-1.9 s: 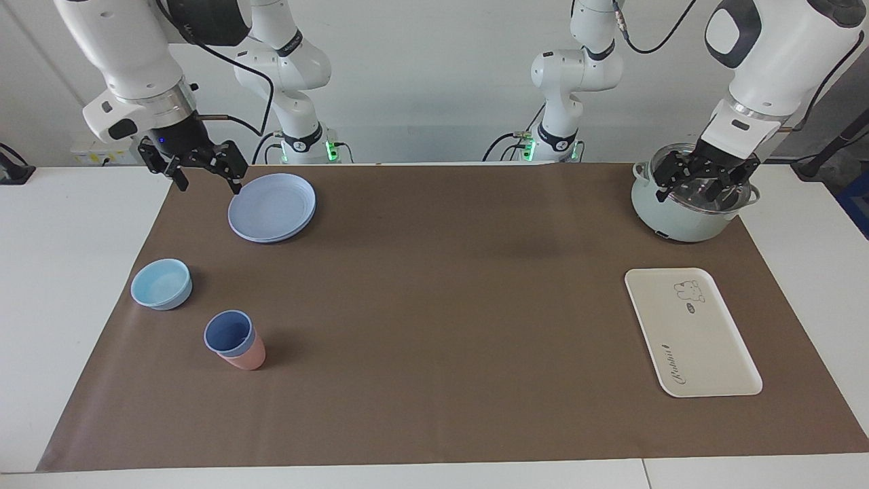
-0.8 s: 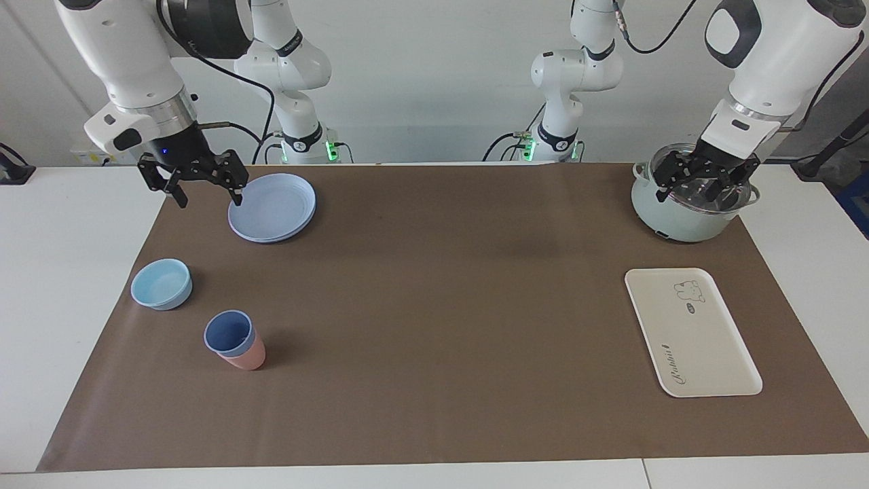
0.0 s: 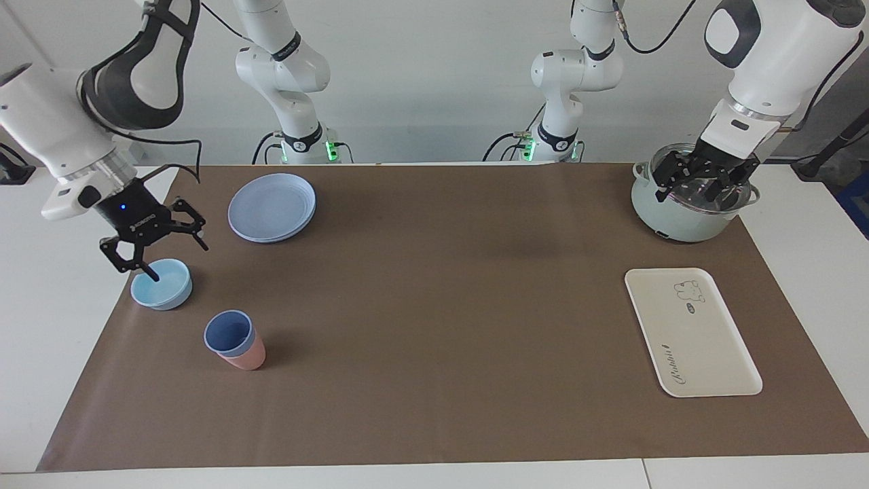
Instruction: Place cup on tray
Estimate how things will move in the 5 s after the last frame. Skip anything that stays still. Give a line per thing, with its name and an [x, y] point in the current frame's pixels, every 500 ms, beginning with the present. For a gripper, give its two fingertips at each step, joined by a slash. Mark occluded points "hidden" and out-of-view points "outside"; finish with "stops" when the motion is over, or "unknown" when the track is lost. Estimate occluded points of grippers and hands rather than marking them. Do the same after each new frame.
blue cup: [234, 338] [234, 338] [234, 338] [234, 338] [234, 338] [233, 338] [233, 339] [234, 340] [231, 342] [244, 331] [292, 320]
pink cup: [239, 345] [239, 345] [239, 345] [239, 345] [239, 345] [239, 345] [240, 346] [240, 346] [238, 348] [249, 334] [292, 319]
robot's left gripper: [662, 198]/[708, 197] [663, 198]/[709, 198] [663, 198]/[709, 198] [662, 199]/[708, 198] [662, 199]/[708, 198] [662, 199]/[709, 198] [666, 202]/[713, 201] [667, 203]/[714, 202] [658, 202]/[702, 204] [647, 214]/[687, 217] [622, 264]/[653, 263]
robot's right gripper: [158, 293]/[202, 264] [181, 325]/[219, 292] [194, 347]/[228, 313] [208, 355]/[241, 321] [219, 357]/[251, 322] [224, 363]/[255, 329] [230, 366]/[262, 331] [232, 367]/[260, 337] [226, 371]/[256, 341] [238, 357]/[274, 328] [276, 338]/[314, 315]

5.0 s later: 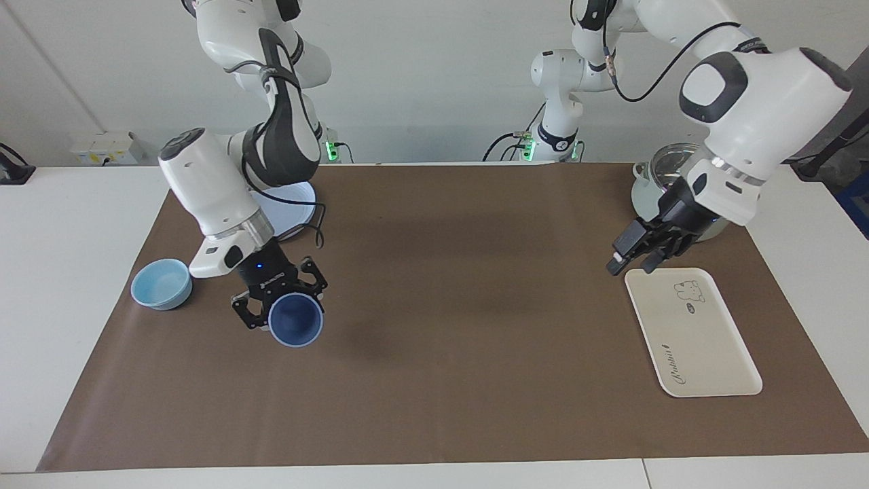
blue cup: [295, 319] [354, 304] [387, 286] [404, 275] [406, 274] [406, 274] [418, 276] [535, 301] [658, 319] [709, 317] [714, 311]
pink cup: [295, 318] [351, 301] [383, 284] [396, 275] [398, 273] [398, 273] [396, 272] [391, 274] [357, 294] [309, 316] [259, 334]
robot's left gripper: [615, 269]/[646, 267] [515, 299]/[546, 297] [436, 308]/[465, 306] [431, 300]/[452, 297] [413, 283]/[429, 282] [419, 278]/[422, 278] [437, 282]/[440, 281] [556, 304]/[558, 303] [693, 325]/[695, 324] [740, 311]/[744, 311] [735, 312]/[738, 312]
robot's right gripper: [279, 337]/[318, 314] [333, 317]/[371, 301] [374, 289]/[409, 276] [380, 284]/[414, 271] [379, 284]/[413, 271] [379, 284]/[413, 271] [377, 284]/[412, 271] [375, 285]/[410, 272] [337, 309]/[376, 295] [271, 340]/[310, 316] [237, 361]/[273, 334]

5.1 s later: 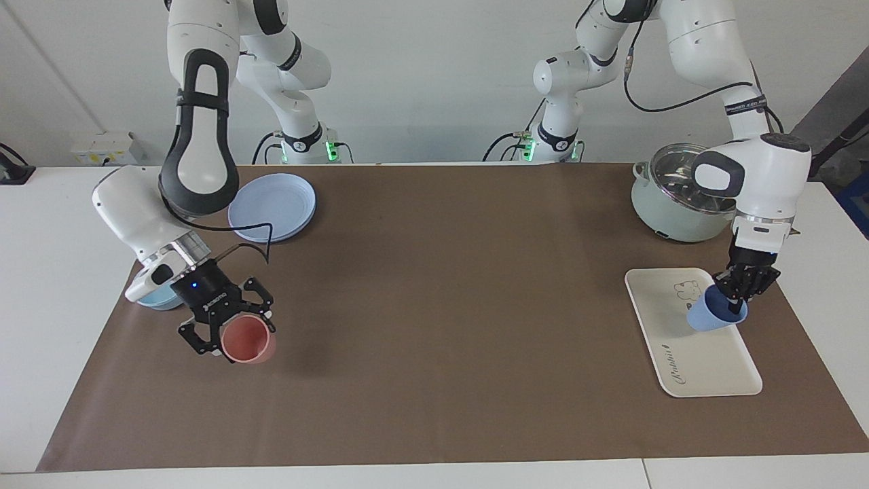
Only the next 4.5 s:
robot's left gripper: [733, 315]/[736, 314] [724, 313]/[755, 310] [721, 280]/[763, 279] [651, 244]/[697, 240] [663, 191]/[709, 186] [671, 188]/[717, 185] [670, 189]/[716, 185] stops
robot's right gripper: [238, 366]/[273, 338] [242, 369]/[271, 339] [248, 356]/[275, 326] [246, 354]/[276, 321] [242, 353]/[274, 318] [234, 335]/[271, 300] [234, 314]/[279, 287] [200, 243]/[249, 238] [168, 181]/[219, 182] [173, 180]/[225, 181]

